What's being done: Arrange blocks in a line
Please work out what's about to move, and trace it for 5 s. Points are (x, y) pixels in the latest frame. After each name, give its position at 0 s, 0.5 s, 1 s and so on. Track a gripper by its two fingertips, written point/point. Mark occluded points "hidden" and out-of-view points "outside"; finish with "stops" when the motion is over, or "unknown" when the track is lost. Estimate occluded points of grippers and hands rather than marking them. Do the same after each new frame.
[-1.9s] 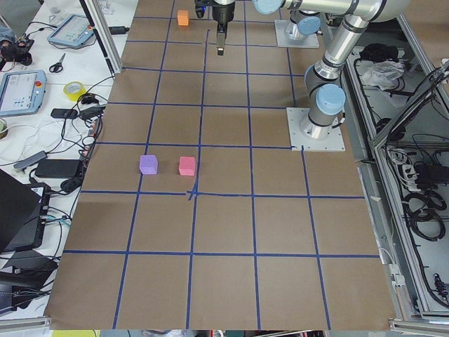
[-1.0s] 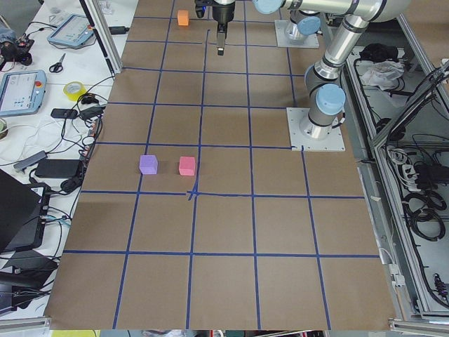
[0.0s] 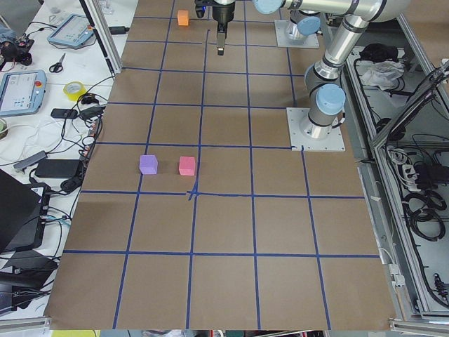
orange block: (183, 18) (183, 18) (183, 18) (183, 18) (183, 18) (183, 18) (183, 18) (183, 19) (184, 26) (184, 33) (185, 40)
robot's right gripper: outside outside outside outside outside (184, 11)/(184, 2) (182, 18)/(183, 10) (182, 23)/(184, 15) (180, 20)/(181, 15) (178, 22)/(179, 17) (183, 43)/(185, 37)

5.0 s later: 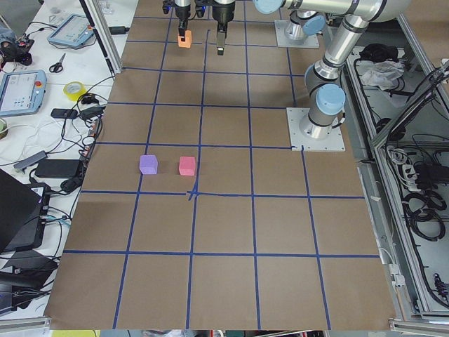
orange block: (184, 39) (188, 50) (191, 61) (194, 71) stops
robot's left gripper: (220, 56)/(221, 42) (220, 56)/(221, 42) (220, 56)/(221, 42) (220, 55)/(221, 42) (220, 54)/(221, 39) (220, 54)/(221, 39) (220, 53)/(222, 39) (219, 55)/(221, 40) (204, 58)/(205, 43) (183, 63)/(186, 49) (182, 72)/(185, 59)
robot's right gripper: (183, 41)/(185, 36) (190, 63)/(191, 57) (193, 72)/(194, 66) (193, 75)/(194, 69) (192, 75)/(193, 66) (190, 57)/(192, 47) (192, 20)/(193, 10) (192, 1)/outside outside outside outside

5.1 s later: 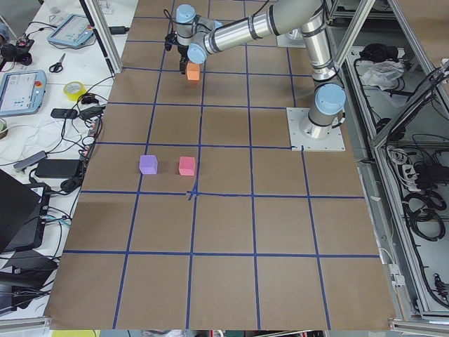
orange block: (194, 72) (194, 72) (193, 71) (192, 71) (186, 80) (181, 89) (175, 99) (167, 116) (158, 134) (160, 142) (163, 150)
robot's left gripper: (183, 73)/(186, 61) (187, 75)/(190, 62) (190, 76)/(191, 64) (189, 74)/(189, 67) (182, 83)/(182, 76) (173, 99)/(173, 92) (171, 104)/(171, 96) (163, 118)/(163, 110) (154, 136)/(155, 127) (157, 156)/(158, 147) (160, 160)/(161, 151)

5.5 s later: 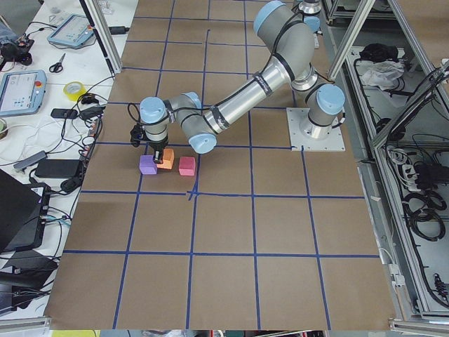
robot's left gripper: (161, 163)/(163, 153) (163, 164)/(164, 155) (163, 165)/(165, 156) (164, 167)/(165, 157) (164, 169)/(166, 158) (162, 168)/(164, 150) (167, 140)/(171, 122) (177, 93)/(181, 76) (191, 63)/(193, 47) (194, 58)/(195, 43) (195, 58)/(195, 43)

